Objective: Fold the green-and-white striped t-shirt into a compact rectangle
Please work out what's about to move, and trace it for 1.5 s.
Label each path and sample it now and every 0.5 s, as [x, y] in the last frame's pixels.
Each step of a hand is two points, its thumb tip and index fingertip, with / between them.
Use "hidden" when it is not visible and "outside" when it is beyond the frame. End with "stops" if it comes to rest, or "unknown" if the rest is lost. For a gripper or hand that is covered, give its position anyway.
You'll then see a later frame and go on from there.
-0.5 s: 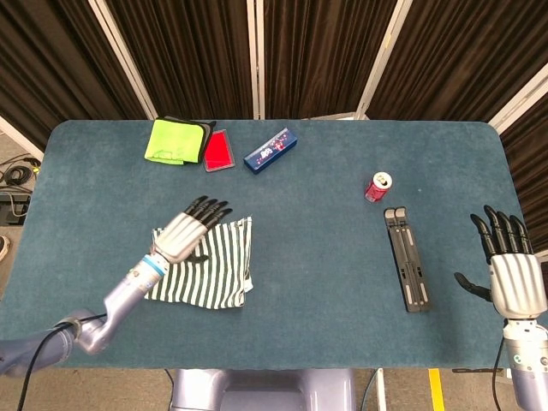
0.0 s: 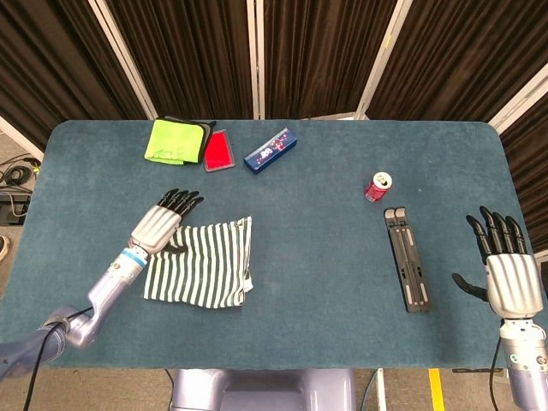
left robot hand: [186, 248]/[203, 199] [175, 241]/[186, 190] [158, 227]/[164, 172] [101, 269]/[90, 206]

